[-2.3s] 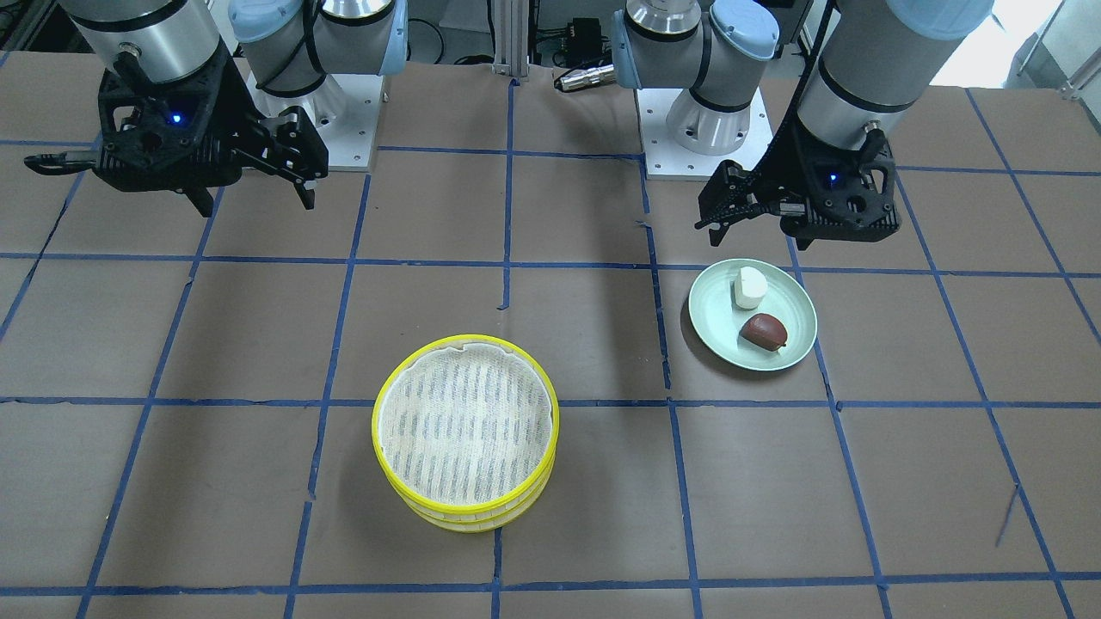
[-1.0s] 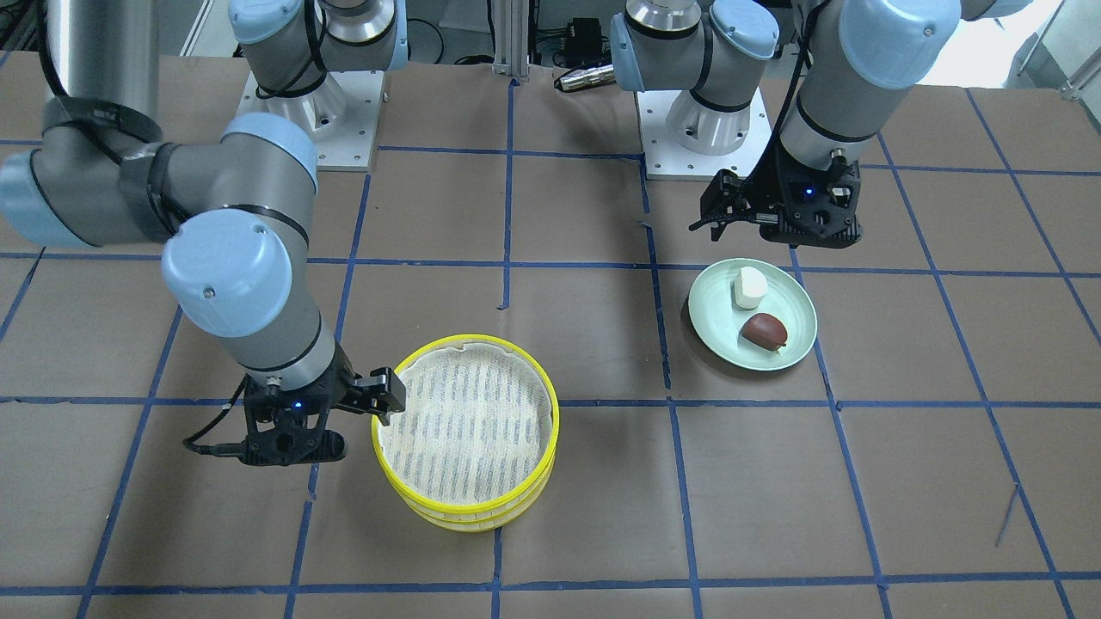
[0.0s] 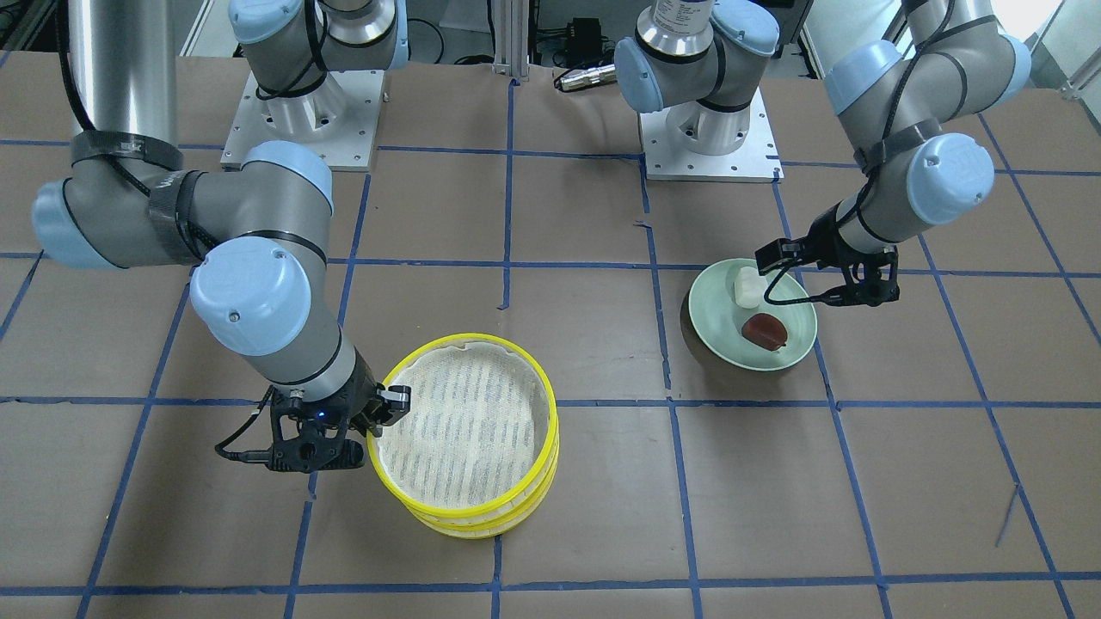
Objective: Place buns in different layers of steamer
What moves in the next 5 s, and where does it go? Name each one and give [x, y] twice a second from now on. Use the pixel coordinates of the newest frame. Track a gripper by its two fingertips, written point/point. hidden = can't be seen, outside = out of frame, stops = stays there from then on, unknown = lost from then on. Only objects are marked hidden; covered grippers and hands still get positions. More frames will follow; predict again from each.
yellow-rimmed steamer layer: [465, 428] [444, 419] [340, 423] [242, 423] [188, 413] [156, 407] stops
white bun: [748, 287] [748, 287] [748, 287] [748, 287] [748, 287] [751, 289] [759, 293] [756, 298] [709, 307] [654, 327] [579, 376]
robot's left gripper: [815, 263]/[762, 269] [803, 278]/[751, 285] [787, 273]/[738, 283] [780, 272]/[732, 283] [775, 274]/[730, 284] [753, 280]/[730, 285] [750, 290]/[746, 290] [759, 283]/[756, 284] [734, 290]/[730, 291] [626, 330]/[622, 330] [516, 377]/[512, 377]
robot's right gripper: [377, 426]/[371, 426] [367, 412]/[361, 412] [180, 422]/[173, 422] [56, 416]/[48, 417] [56, 412]/[49, 413] [61, 411]/[54, 411] stops

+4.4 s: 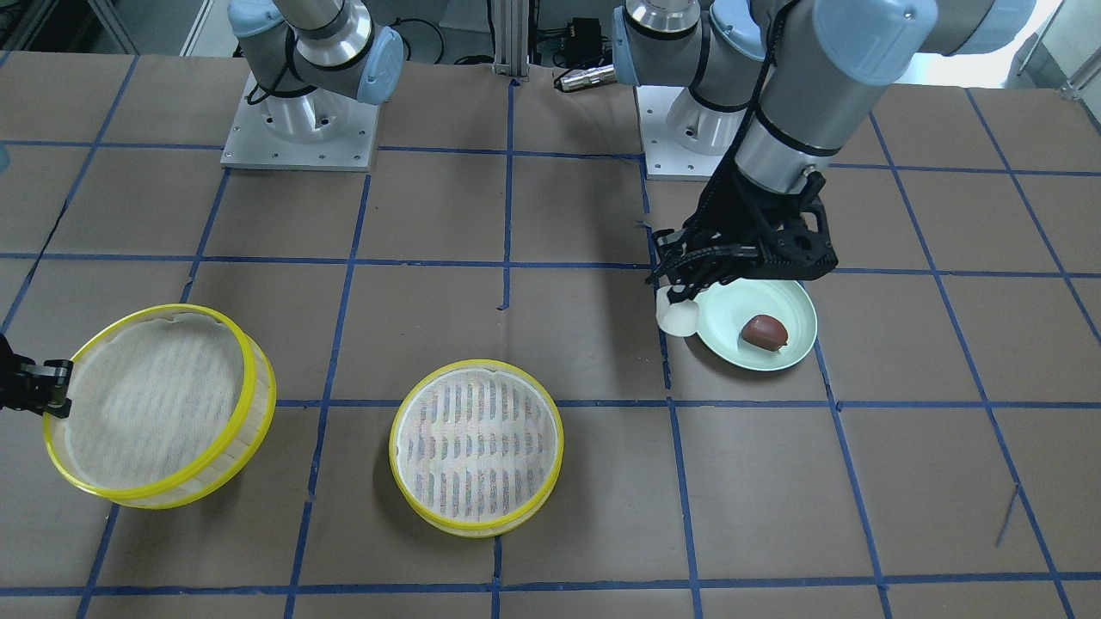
yellow-rimmed steamer layer: [160, 406] [162, 405] [164, 404] [173, 407] [186, 412] [279, 416] [414, 420] [483, 423] [478, 425] stops
white bun: [676, 313] [601, 361] [526, 410] [498, 435] [507, 440] hidden hidden hidden hidden hidden hidden
robot's left gripper: [665, 310]/[661, 310] [533, 366]/[529, 366] [500, 401]/[496, 401] [503, 417]/[477, 418] [528, 408]/[459, 410] [650, 396]/[580, 394] [778, 341]/[716, 337] [786, 311]/[729, 309] [775, 302]/[720, 302] [785, 308]/[729, 308] [794, 321]/[737, 322]
robot's right gripper: [65, 408]/[57, 409] [67, 408]/[60, 408] [70, 407]/[63, 408] [72, 406]/[65, 407] [77, 407]/[70, 407] [220, 406]/[213, 405] [384, 389]/[377, 388] [391, 400]/[385, 399] stops

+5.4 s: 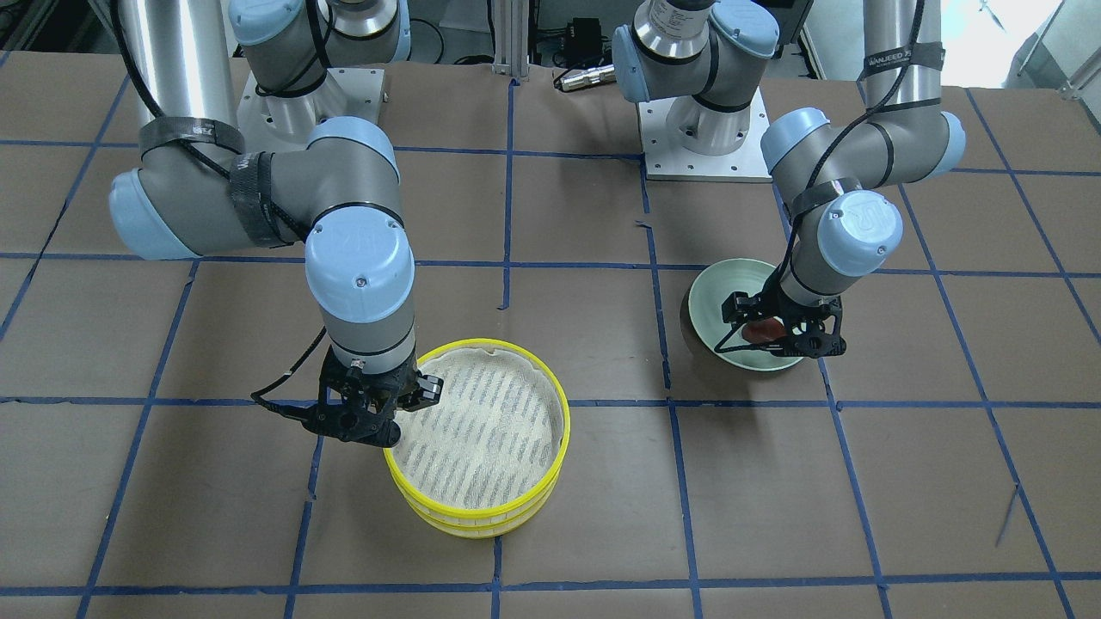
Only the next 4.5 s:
brown bun: [764, 332] [783, 330] [802, 328] [803, 330] [732, 355] [554, 427] [527, 451] [500, 475] [483, 490] [483, 490]
robot's left gripper: [790, 322]/[735, 323] [769, 321]/[744, 322] [780, 324]/[775, 324] [815, 314]/[808, 314] [711, 351]/[704, 350] [550, 414]/[543, 414] [496, 426]/[479, 425] [551, 399]/[476, 395] [776, 290]/[694, 284] [841, 221]/[763, 219]
robot's right gripper: [390, 407]/[384, 406] [405, 409]/[362, 400] [326, 371]/[250, 357] [279, 270]/[191, 266] [288, 237]/[200, 237] [286, 225]/[197, 226] [290, 232]/[199, 232] [293, 233]/[203, 233] [290, 229]/[199, 228] [285, 226]/[193, 224]

